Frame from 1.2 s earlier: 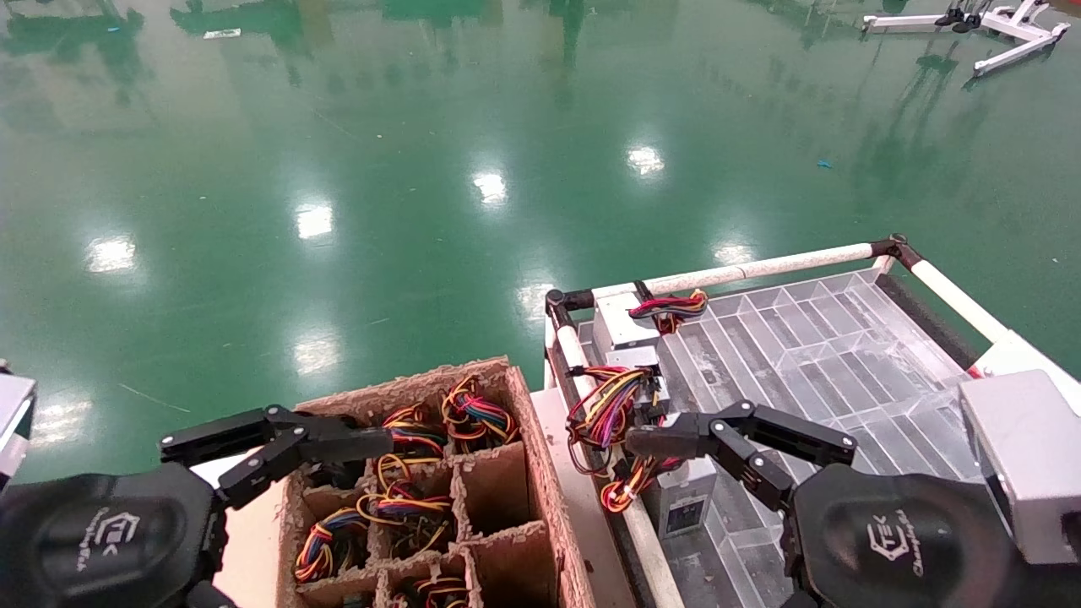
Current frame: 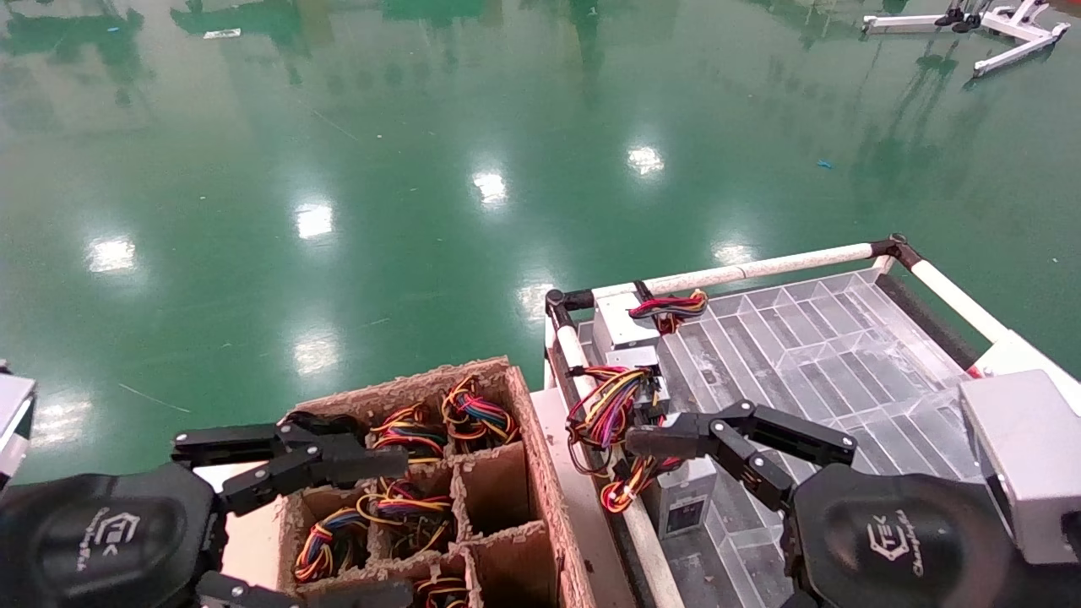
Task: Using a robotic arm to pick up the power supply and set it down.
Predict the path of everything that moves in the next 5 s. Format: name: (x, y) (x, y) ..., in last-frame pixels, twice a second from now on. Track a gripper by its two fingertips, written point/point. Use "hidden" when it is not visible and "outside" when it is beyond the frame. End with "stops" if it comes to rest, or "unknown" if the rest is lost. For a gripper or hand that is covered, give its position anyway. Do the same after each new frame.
power supply with colorful cables: (483, 446) (483, 446) (483, 446) (483, 446) (483, 446) (483, 446) (475, 418) (467, 389) (482, 363) (586, 343) (691, 324)
robot's left gripper: (400, 592)/(401, 455) (414, 548)/(413, 486) (417, 523)/(417, 508) (418, 520)/(417, 511) (418, 520)/(417, 510) (416, 535)/(416, 497) (406, 577)/(406, 465) outside/(390, 442) outside/(385, 436) stops
robot's right gripper: outside/(638, 481) (577, 578)/(587, 454) (514, 502)/(524, 411) (492, 471)/(500, 395) (477, 449)/(484, 391) (481, 433)/(485, 405) (475, 420)/(477, 412) (457, 382)/(458, 379) (465, 269)/(466, 265) (568, 137)/(569, 132) (725, 157)/(727, 152)

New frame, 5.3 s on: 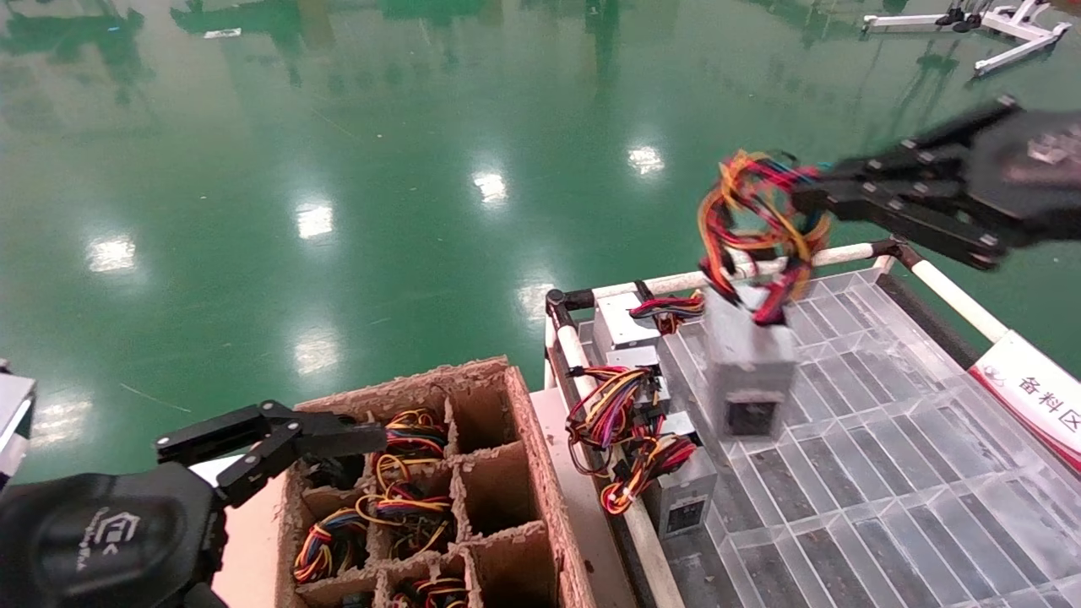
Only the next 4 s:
power supply with colorful cables: (753, 312) (769, 409) (736, 481) (715, 511) (726, 523) (736, 535) (729, 551) (711, 567) (696, 581)
robot's right gripper: (794, 213)/(795, 208) (828, 326)/(828, 322) (766, 412)/(766, 408) (712, 450)/(712, 446) (729, 480)/(729, 476) (771, 513)/(771, 508) (779, 515)/(779, 510) (774, 525)/(774, 502) (722, 555)/(721, 493)

